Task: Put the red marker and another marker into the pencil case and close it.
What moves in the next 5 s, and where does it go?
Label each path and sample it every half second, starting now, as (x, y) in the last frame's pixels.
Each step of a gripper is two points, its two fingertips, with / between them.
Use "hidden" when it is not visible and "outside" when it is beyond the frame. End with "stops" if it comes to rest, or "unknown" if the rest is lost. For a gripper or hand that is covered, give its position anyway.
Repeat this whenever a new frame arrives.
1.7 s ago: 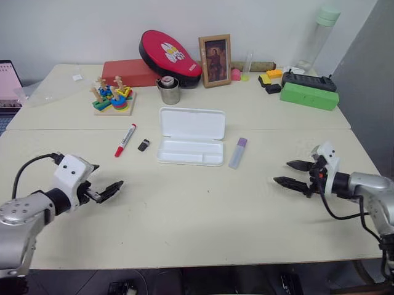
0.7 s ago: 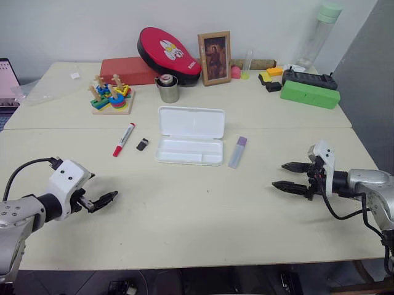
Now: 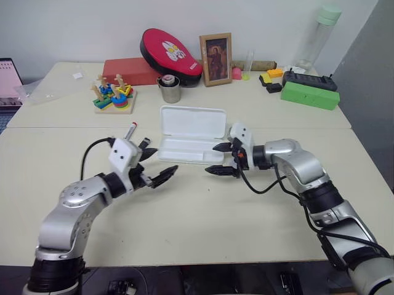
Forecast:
white plastic pencil case: (191, 136) (190, 137) (191, 139) (188, 151) (184, 163) (182, 169) stops
red and white marker: (125, 140) (125, 140) (125, 140) (125, 140) (125, 140) (125, 140) (125, 140) (126, 137) (127, 134) (139, 118) (167, 154)
left gripper: (158, 149)/(179, 165) (167, 147)/(188, 164) (169, 145)/(190, 161) (151, 134)/(175, 147) (133, 123)/(159, 133) (115, 123)/(142, 129) (103, 139)/(128, 140) (111, 139)/(128, 140) (120, 139)/(129, 141) (133, 126)/(138, 129) (157, 155)/(160, 160)
right gripper: (212, 149)/(204, 169) (208, 156)/(204, 168) (204, 163)/(203, 169) (201, 165)/(200, 177) (198, 167)/(197, 184) (196, 142)/(191, 164) (198, 87)/(182, 112) (200, 85)/(184, 111) (201, 84)/(186, 111) (211, 81)/(199, 112) (221, 105)/(211, 135)

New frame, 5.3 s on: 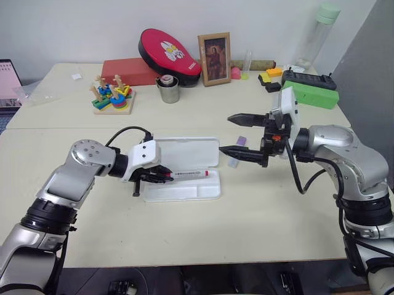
translucent marker with purple cap: (238, 153) (238, 153) (238, 153) (239, 152) (244, 149) (237, 135) (210, 103) (168, 183) (168, 186) (169, 190) (169, 192)
left gripper: (172, 172)/(174, 179) (183, 155)/(188, 170) (207, 115)/(223, 140) (211, 113)/(226, 138) (212, 108)/(228, 133) (201, 108)/(218, 133) (148, 133)/(167, 156) (122, 182)/(143, 204) (125, 181)/(146, 203) (128, 180)/(150, 202) (103, 153)/(130, 166)
right gripper: (227, 119)/(219, 148) (233, 127)/(222, 151) (250, 139)/(235, 154) (247, 152)/(228, 158) (246, 154)/(236, 155) (244, 142)/(236, 145) (223, 110)/(213, 118) (177, 176)/(174, 191) (178, 176)/(175, 194) (179, 176)/(176, 198) (166, 144)/(162, 176)

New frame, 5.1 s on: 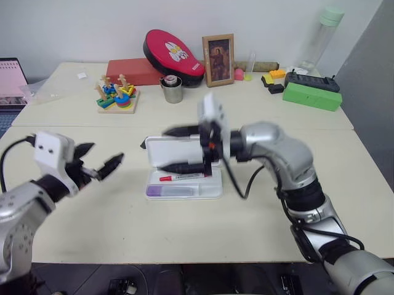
small black eraser: (143, 145) (143, 145) (143, 145) (135, 123) (125, 96) (166, 110) (204, 176) (211, 191) stops
left gripper: (95, 144)/(123, 154) (122, 140)/(144, 149) (142, 140)/(148, 149) (136, 119)/(140, 126) (125, 93)/(130, 98) (166, 108)/(170, 114) (204, 173)/(207, 180) (212, 177)/(218, 192) (198, 157)/(211, 181) (139, 132)/(164, 146) (130, 146)/(154, 162)
right gripper: (162, 133)/(157, 168) (183, 76)/(167, 101) (188, 81)/(172, 105) (198, 84)/(182, 109) (209, 88)/(196, 113) (223, 104)/(214, 133) (236, 126)/(226, 155) (239, 130)/(228, 157) (233, 123)/(222, 146) (208, 111)/(200, 120) (192, 148)/(191, 151)

